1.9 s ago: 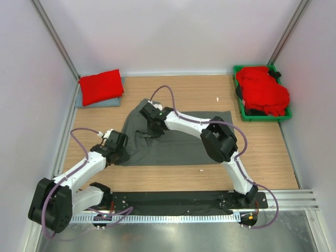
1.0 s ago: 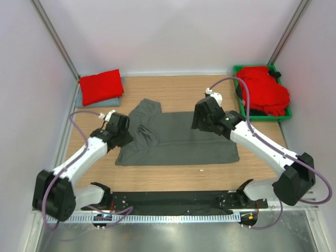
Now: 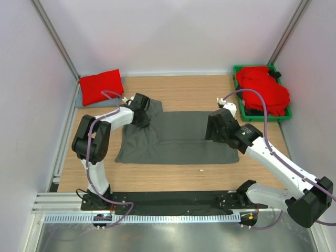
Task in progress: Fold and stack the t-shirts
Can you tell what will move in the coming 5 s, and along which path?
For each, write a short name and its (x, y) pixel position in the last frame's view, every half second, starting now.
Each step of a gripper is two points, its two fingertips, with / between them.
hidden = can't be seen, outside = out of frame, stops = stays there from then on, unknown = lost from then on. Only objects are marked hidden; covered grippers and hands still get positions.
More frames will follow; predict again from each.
dark grey t-shirt: (175, 135) (175, 135) (175, 135) (175, 135) (174, 145) (175, 149) stops
robot's left gripper: (146, 126)/(147, 125) (134, 122)/(144, 118) (129, 148)/(139, 144) (133, 151)/(142, 148) (132, 165)/(141, 161) (121, 159)/(135, 153) (130, 115)/(144, 111) (136, 113)/(147, 108) (139, 113)/(149, 109) (143, 111)/(151, 109) (151, 112)/(151, 112)
robot's right gripper: (207, 134)/(220, 135) (206, 133)/(219, 135) (201, 144)/(212, 145) (201, 150)/(212, 152) (198, 159)/(209, 162) (207, 161)/(221, 165) (204, 148)/(221, 152) (208, 148)/(225, 152) (210, 149)/(227, 153) stops

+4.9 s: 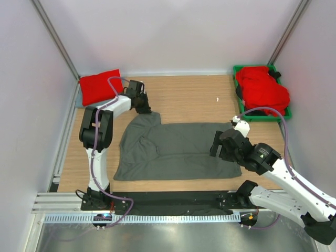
robot's left gripper: (151, 112)/(151, 112) (139, 104)/(149, 102) (140, 111)/(148, 110) (148, 110)/(148, 110) (143, 106)/(143, 106) (147, 116)/(147, 116) (145, 119)/(145, 119) (144, 119)/(144, 119) (142, 118)/(142, 118) (138, 117)/(138, 117) (134, 132)/(134, 132)
robot's right gripper: (211, 150)/(229, 153) (208, 146)/(226, 150) (209, 146)/(227, 150) (209, 146)/(227, 150) (207, 136)/(225, 140) (213, 121)/(229, 127) (220, 118)/(232, 123) (224, 120)/(229, 122) (227, 122)/(227, 122) (229, 121)/(229, 121) (233, 133)/(233, 133)

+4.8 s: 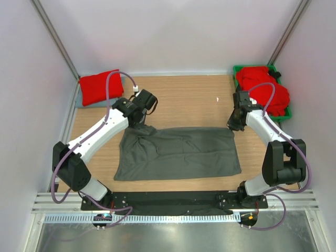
dark grey t-shirt: (177, 153) (177, 157) (177, 160) (178, 160) (178, 160) (178, 160) (177, 155) (177, 148) (176, 141) stops
robot's left gripper: (135, 126)/(135, 126) (132, 141)/(132, 141) (129, 150)/(129, 150) (126, 155)/(130, 156) (121, 160)/(132, 160) (135, 161)/(143, 161) (143, 148)/(149, 148) (162, 107)/(172, 108) (148, 94)/(164, 95) (145, 153)/(157, 153) (149, 164)/(160, 163)
robot's right gripper: (232, 129)/(232, 129) (234, 135)/(235, 135) (236, 140)/(236, 140) (236, 143)/(237, 144) (230, 137)/(243, 146) (210, 145)/(219, 148) (199, 148)/(207, 151) (164, 169)/(179, 171) (173, 143)/(191, 146) (191, 109)/(196, 110) (182, 109)/(184, 109)

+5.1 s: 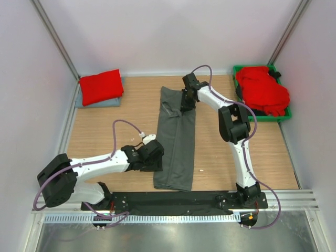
robot's left gripper: (151, 168)/(161, 168) (157, 180)/(163, 180) (165, 181)/(165, 181) (158, 182)/(170, 183) (153, 178)/(166, 178) (154, 177)/(165, 178) (161, 179)/(161, 179) (162, 179)/(162, 179) (160, 180)/(167, 180) (161, 181)/(164, 181) (164, 185)/(164, 185)
robot's right gripper: (182, 110)/(183, 110) (181, 106)/(183, 107) (175, 101)/(187, 104) (193, 110)/(208, 113) (196, 169)/(206, 171) (190, 177)/(198, 179) (195, 179)/(196, 179) (198, 180)/(205, 182) (198, 180)/(207, 183) (197, 183)/(201, 184) (199, 185)/(199, 185)

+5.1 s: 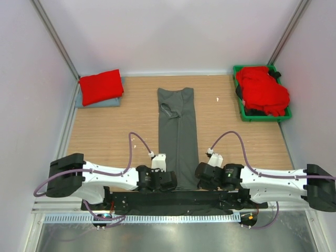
dark grey t-shirt: (178, 139) (176, 134) (177, 129) (178, 124) (178, 123) stops
robot's left gripper: (163, 186)/(163, 186) (161, 173)/(161, 173) (160, 152)/(160, 152) (163, 139)/(163, 139) (162, 135)/(162, 135) (161, 129)/(161, 129) (160, 130)/(160, 130) (154, 107)/(165, 107) (129, 117)/(142, 117) (122, 121)/(135, 122) (121, 120)/(134, 121)
robot's right gripper: (199, 186)/(199, 186) (191, 165)/(191, 165) (196, 145)/(196, 145) (197, 136)/(197, 136) (196, 132)/(196, 132) (195, 125)/(195, 125) (195, 127)/(195, 127) (189, 107)/(204, 108) (186, 133)/(194, 133) (179, 135)/(184, 135) (176, 121)/(182, 120)

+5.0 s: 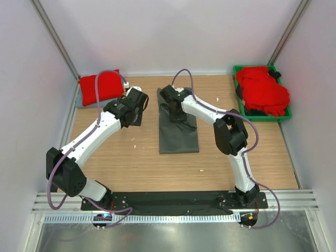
dark grey t-shirt: (178, 121) (177, 119) (177, 119) (177, 119) (177, 119) (177, 119) (177, 119) (177, 119) (178, 120) (179, 131) (180, 139)
robot's left gripper: (121, 120)/(134, 121) (121, 119)/(133, 121) (129, 122)/(141, 123) (145, 144)/(155, 143) (149, 147)/(158, 145) (153, 151)/(160, 149) (157, 149)/(163, 147) (161, 147)/(162, 147) (162, 147)/(162, 147) (164, 159)/(164, 159) (161, 167)/(161, 167)
robot's right gripper: (176, 121)/(182, 120) (182, 121)/(190, 121) (185, 134)/(193, 134) (191, 148)/(198, 148) (196, 146)/(208, 147) (196, 151)/(205, 154) (193, 147)/(199, 150) (194, 147)/(197, 148) (196, 148)/(196, 148) (200, 155)/(200, 155) (202, 165)/(202, 165)

